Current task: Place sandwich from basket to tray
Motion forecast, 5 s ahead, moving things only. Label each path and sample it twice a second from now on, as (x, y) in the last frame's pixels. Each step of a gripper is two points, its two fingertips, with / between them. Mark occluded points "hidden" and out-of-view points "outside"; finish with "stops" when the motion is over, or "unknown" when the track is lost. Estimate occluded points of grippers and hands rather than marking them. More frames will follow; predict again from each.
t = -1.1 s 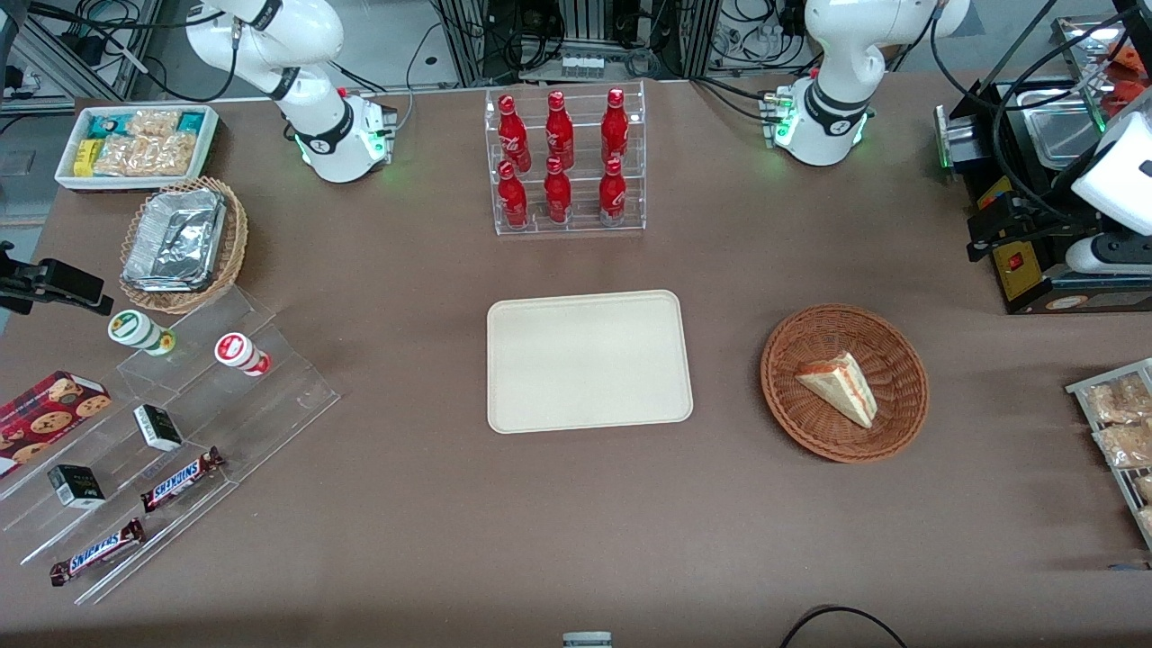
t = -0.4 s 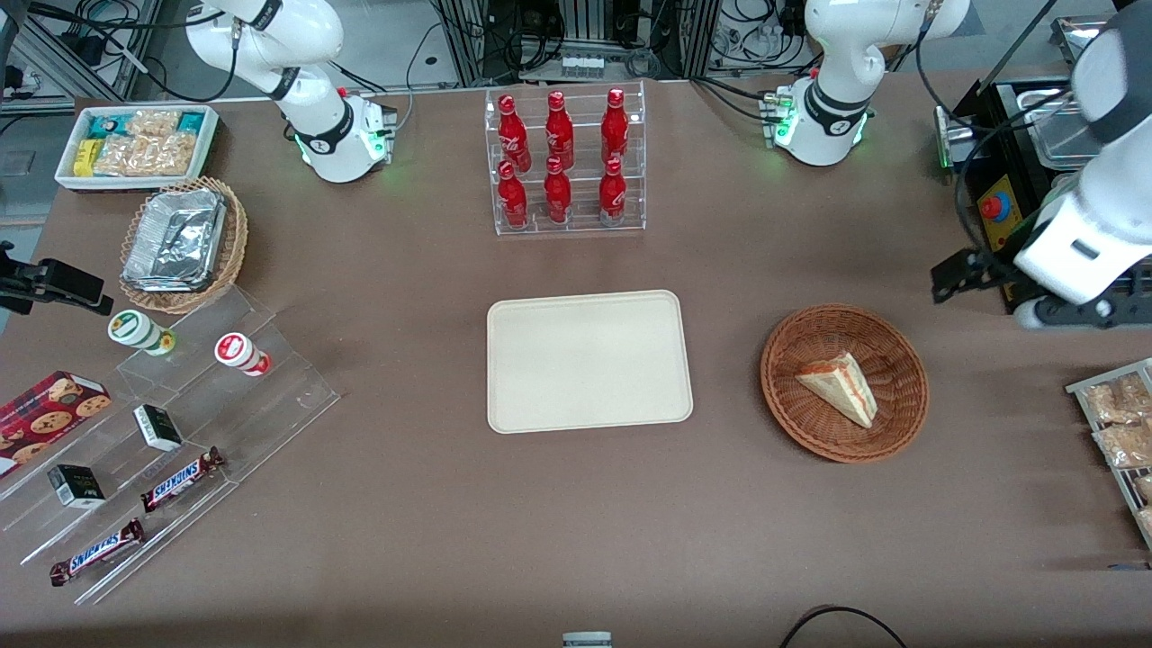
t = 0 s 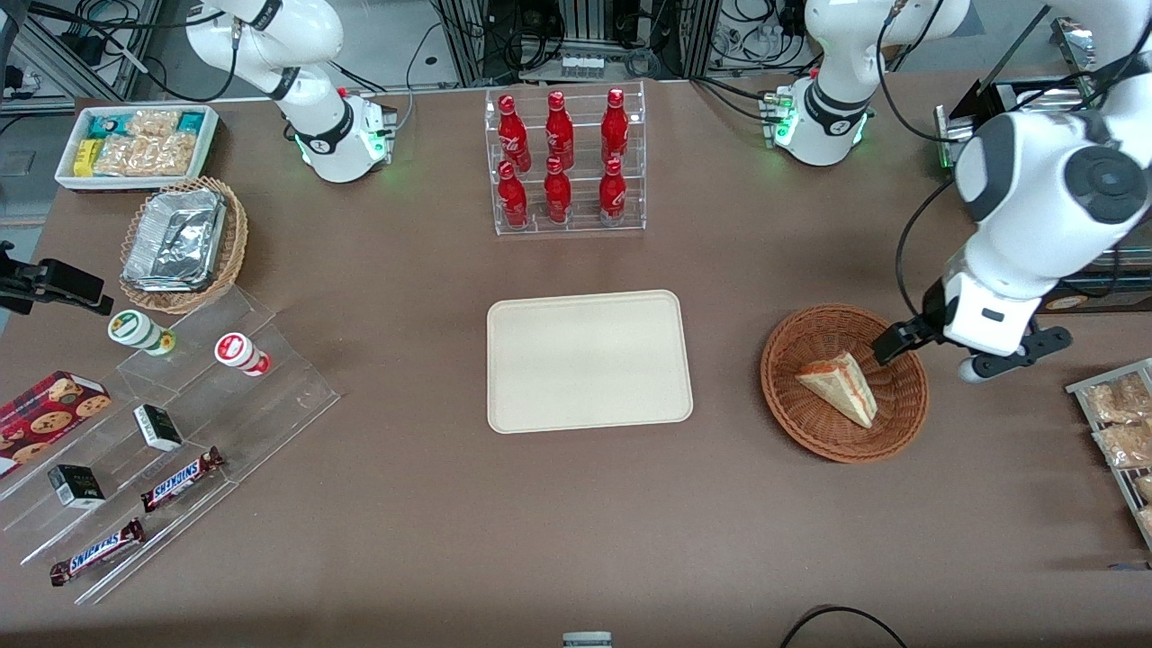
triangular sandwich: (841, 387) (841, 387) (840, 391) (839, 395) (788, 374) (730, 349) (635, 344) (589, 352) stops
gripper: (880, 361)/(932, 340) (849, 375)/(883, 345) (832, 386)/(861, 356) (831, 389)/(844, 374) (847, 363)/(855, 356) (735, 318)/(746, 315) (621, 304)/(631, 304) (579, 329)/(589, 328) (579, 341)/(591, 340) (565, 341)/(609, 337) (580, 310)/(637, 298)

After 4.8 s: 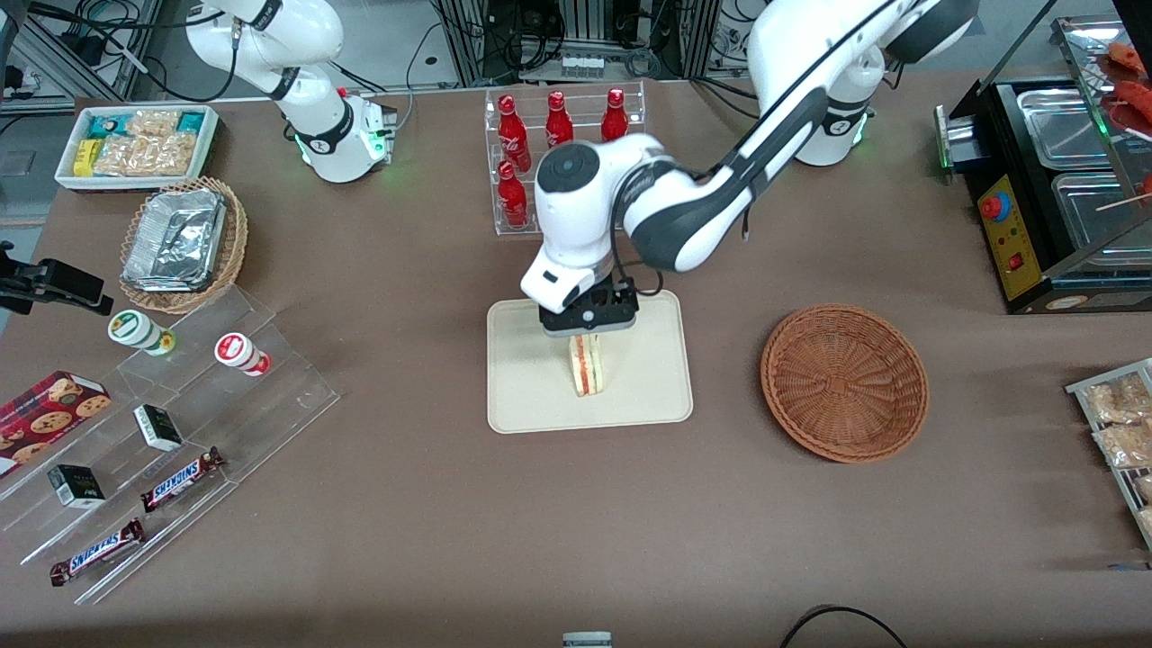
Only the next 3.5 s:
gripper: (564, 328)/(618, 320) (636, 294)/(699, 281) (752, 265)/(826, 259) (861, 250)/(940, 252) (970, 220)/(1054, 227) (967, 241)/(1050, 249) (979, 263)/(1063, 270) (991, 260)/(1074, 266)

